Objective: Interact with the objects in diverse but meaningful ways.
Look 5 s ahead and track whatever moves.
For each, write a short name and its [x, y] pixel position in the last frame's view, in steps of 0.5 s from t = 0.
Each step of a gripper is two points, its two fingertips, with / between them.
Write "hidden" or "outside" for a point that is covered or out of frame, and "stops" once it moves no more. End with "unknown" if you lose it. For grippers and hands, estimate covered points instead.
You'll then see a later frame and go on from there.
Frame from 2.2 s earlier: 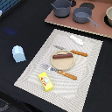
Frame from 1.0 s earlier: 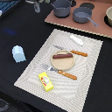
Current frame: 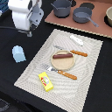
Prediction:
light blue milk carton: [19, 54] [19, 54] [19, 54] [19, 54] [19, 54] [19, 54] [19, 54] [19, 54] [23, 51] [29, 46] [40, 38]
robot gripper: [30, 36]/[36, 23] [26, 43]/[30, 29] [22, 50]/[24, 35] [19, 55]/[20, 41] [19, 58]/[19, 44] [21, 59]/[19, 46] [21, 61]/[19, 47] [21, 59]/[19, 50] [25, 55]/[23, 48] [32, 50]/[28, 43] [42, 41]/[38, 35]

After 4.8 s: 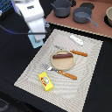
light blue milk carton: [36, 39] [46, 36] [54, 31] [57, 30] [58, 34] [59, 36] stops
robot gripper: [38, 42]/[34, 35] [49, 39]/[44, 33] [57, 34]/[52, 28] [61, 33]/[55, 28] [62, 37]/[56, 30] [64, 38]/[57, 28] [66, 34]/[65, 23] [70, 39]/[72, 28] [69, 42]/[75, 32] [68, 44]/[76, 35] [68, 44]/[79, 37]

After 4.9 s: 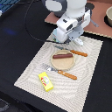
white toy fish: [77, 40] [77, 40] [77, 40] [78, 39] [79, 33] [72, 31] [60, 34] [51, 39] [49, 44] [49, 49] [49, 51]
robot gripper: [68, 44]/[78, 37] [69, 45]/[81, 37] [74, 42]/[78, 39] [75, 41]/[80, 38] [76, 36]/[82, 33] [69, 34]/[76, 31] [57, 36]/[64, 35] [47, 41]/[55, 40] [45, 46]/[52, 45] [45, 50]/[52, 49] [43, 53]/[54, 50]

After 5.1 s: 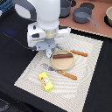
robot gripper: [42, 53]/[55, 51] [44, 47]/[61, 43] [49, 44]/[66, 39] [50, 45]/[65, 38] [52, 47]/[64, 37] [55, 51]/[63, 40] [59, 55]/[65, 43] [60, 58]/[65, 45] [60, 61]/[64, 48] [56, 63]/[61, 50] [58, 63]/[62, 50]

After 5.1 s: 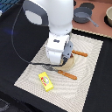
brown toy sausage: [63, 56] hidden hidden hidden [63, 57] hidden [73, 38] [70, 22] [61, 16] [50, 21] [40, 29]
robot gripper: [58, 63]/[62, 50] [61, 63]/[62, 50] [61, 64]/[62, 50] [60, 63]/[62, 52] [61, 59]/[62, 55] [65, 56]/[65, 51] [71, 45]/[71, 39] [67, 27]/[69, 21] [57, 21]/[60, 14] [47, 26]/[49, 19] [37, 33]/[40, 27]

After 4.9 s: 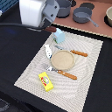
brown toy sausage: [42, 27] [32, 36] [26, 47] [27, 56] [29, 64] [28, 72] [29, 75] [29, 75] [29, 75] hidden hidden
robot gripper: [39, 31]/[41, 25] [29, 40]/[32, 35] [23, 50]/[26, 45] [24, 58]/[27, 54] [27, 67]/[29, 62] [26, 74]/[28, 70] [25, 77]/[31, 70] [23, 77]/[37, 63] [26, 79]/[44, 65] [32, 85]/[50, 72] [33, 87]/[50, 75]

